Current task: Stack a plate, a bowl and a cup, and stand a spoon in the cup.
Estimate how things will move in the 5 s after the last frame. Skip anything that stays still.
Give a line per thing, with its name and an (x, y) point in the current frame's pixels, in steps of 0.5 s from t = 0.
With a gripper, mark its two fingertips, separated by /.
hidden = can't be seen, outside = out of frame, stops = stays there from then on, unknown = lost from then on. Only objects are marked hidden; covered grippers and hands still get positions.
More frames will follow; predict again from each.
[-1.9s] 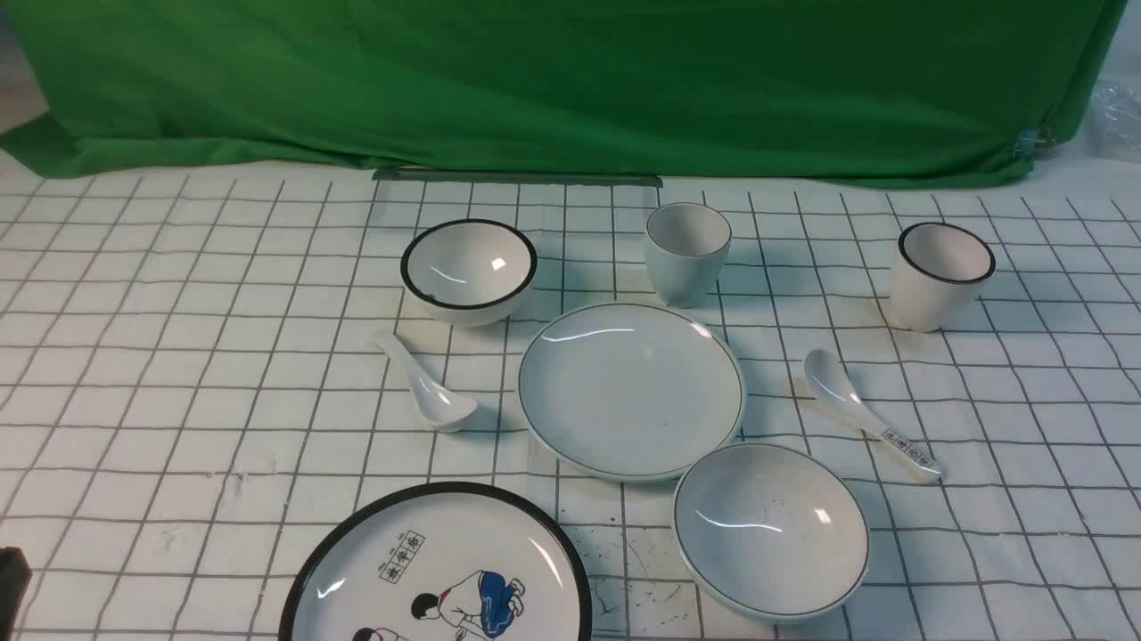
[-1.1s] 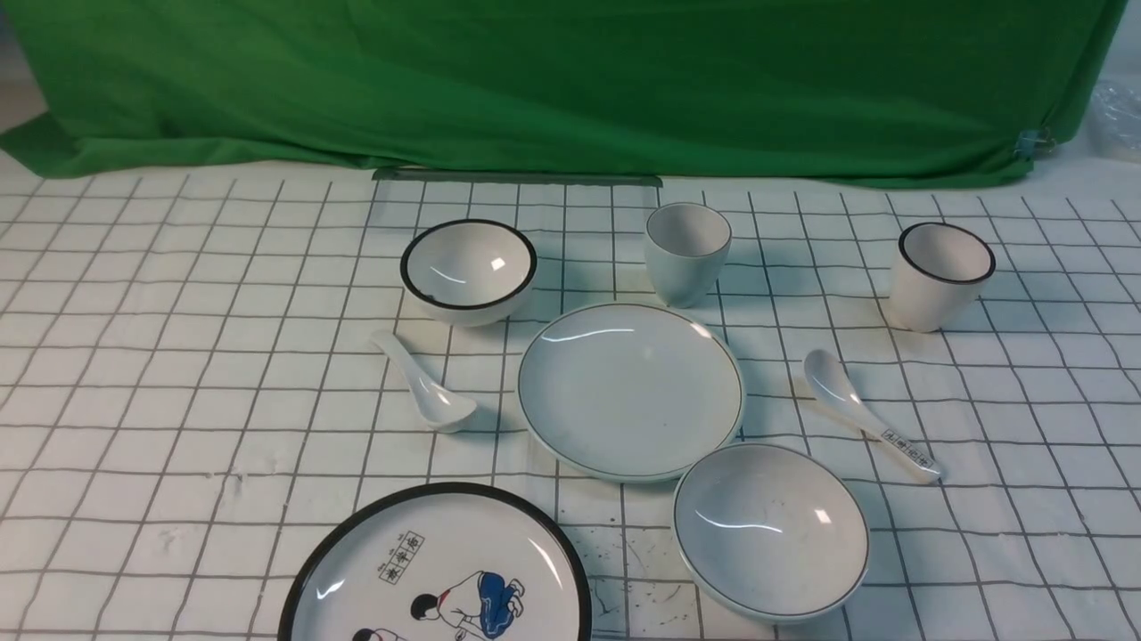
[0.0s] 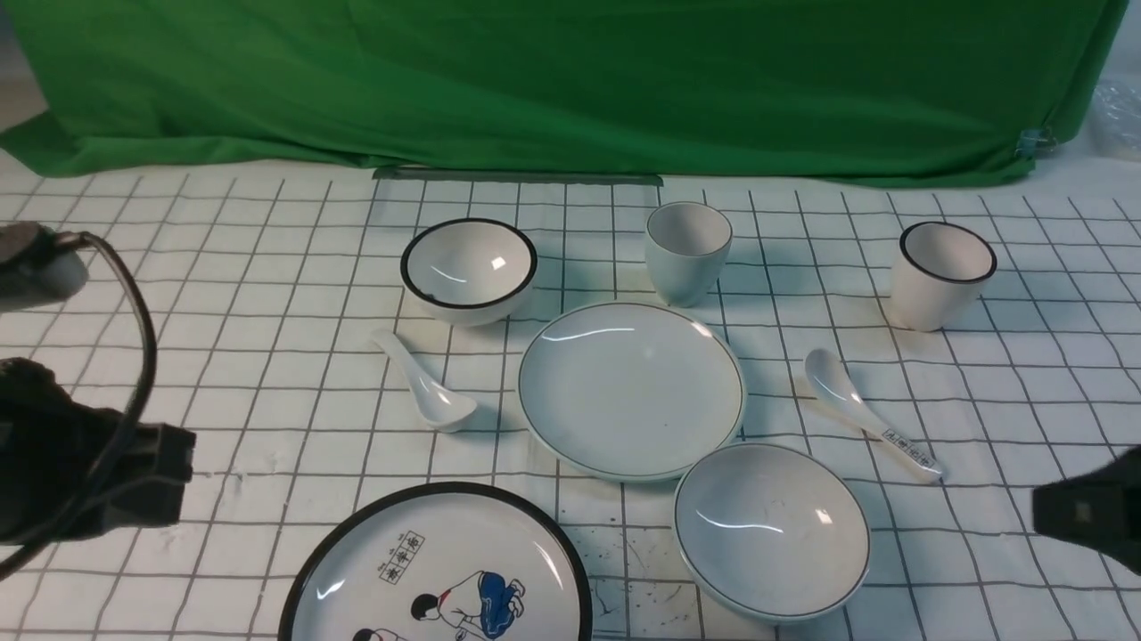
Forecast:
pale bowl with thin rim: (770, 532) (735, 455) (700, 378) (651, 345) (641, 367) (635, 381) stops
pale cup with thin rim: (686, 253) (686, 253) (686, 253) (686, 253) (686, 253) (687, 252) (697, 236) (727, 187) (667, 291) (633, 357) (635, 361)
robot's left gripper: (159, 494)/(160, 494) (161, 494)/(162, 494) (161, 477)/(162, 477) (161, 467)/(162, 467) (160, 469)/(161, 468) (159, 471)/(160, 470) (159, 471)/(160, 471) (159, 471)/(160, 471) (159, 471)/(160, 471) (176, 439)/(177, 439) (282, 349)/(282, 349)
robot's right gripper: (1046, 411)/(1071, 413) (813, 432)/(873, 431) (793, 401)/(801, 400) (672, 287)/(680, 286) (644, 291)/(689, 286) (709, 122)/(759, 130) (700, 186)/(716, 189) (733, 114)/(744, 113) (622, 262)/(633, 258) (606, 271)/(654, 255) (800, 63)/(817, 57)

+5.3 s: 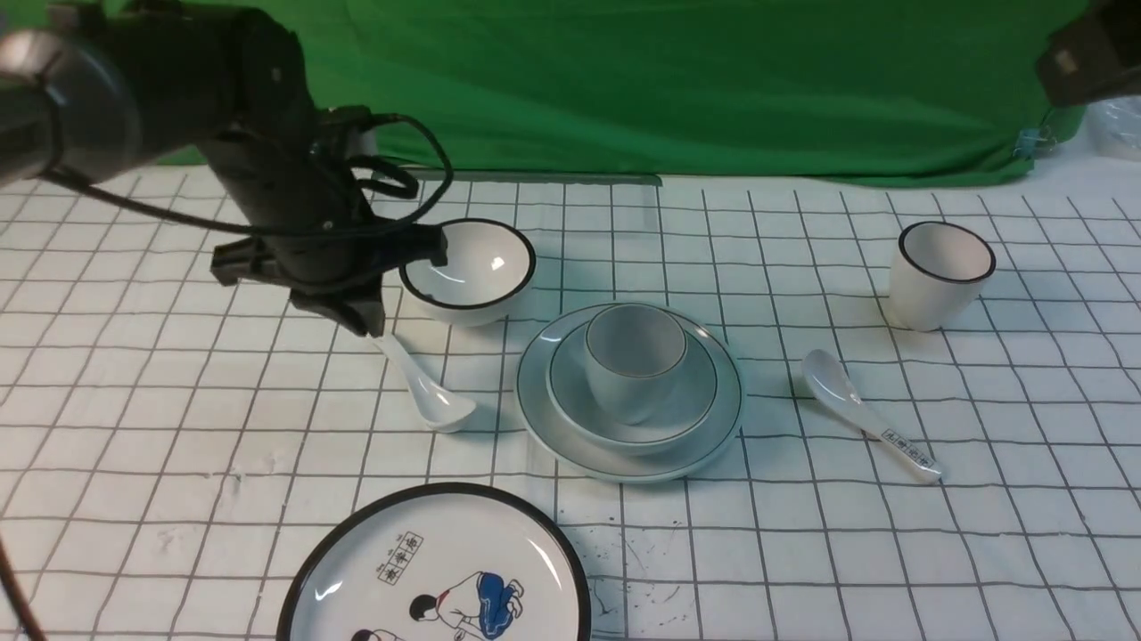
plain white ceramic spoon: (426, 385) (426, 385) (393, 370) (424, 343) (512, 315) (600, 287) (635, 289) (635, 310) stops
robot's left gripper: (366, 321)/(374, 320) (372, 354)/(436, 343) (383, 366)/(397, 365) (498, 166)/(514, 166) (652, 141)/(667, 143) (642, 215)/(656, 218) (642, 237)/(677, 244) (535, 171)/(538, 172) (226, 359)/(226, 359) (196, 414)/(197, 414) (195, 414)/(196, 414)

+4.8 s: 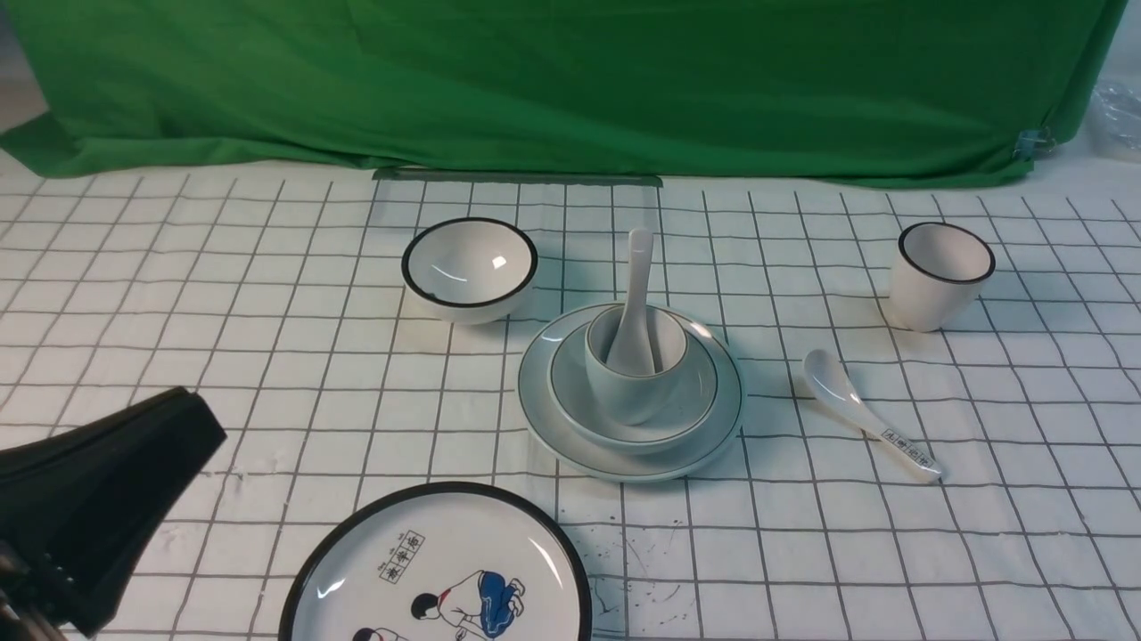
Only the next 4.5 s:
robot's left gripper: (196, 414)/(197, 414) (57, 446)/(58, 447) (10, 564)/(11, 564) stops

